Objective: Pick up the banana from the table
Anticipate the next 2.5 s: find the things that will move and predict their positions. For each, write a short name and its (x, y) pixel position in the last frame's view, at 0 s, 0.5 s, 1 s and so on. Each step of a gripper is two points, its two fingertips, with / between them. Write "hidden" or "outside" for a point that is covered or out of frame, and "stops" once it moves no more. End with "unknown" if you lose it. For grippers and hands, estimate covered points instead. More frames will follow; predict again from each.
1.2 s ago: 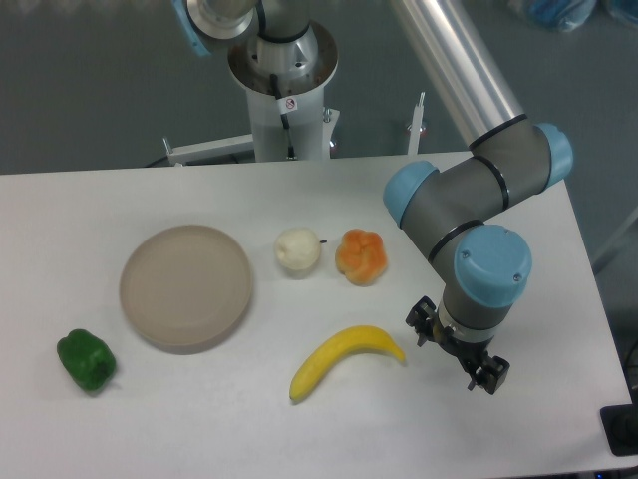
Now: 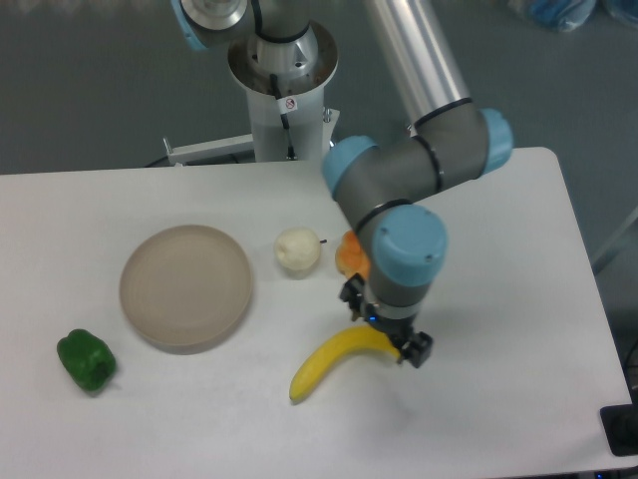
yellow banana: (342, 356) (342, 356) (342, 356) (343, 357) (349, 350) (371, 348)
gripper: (394, 353)/(353, 314) (366, 372)/(325, 336) (348, 379)/(309, 344) (334, 373)/(309, 350) (332, 364)/(322, 355) (352, 357)/(341, 348)

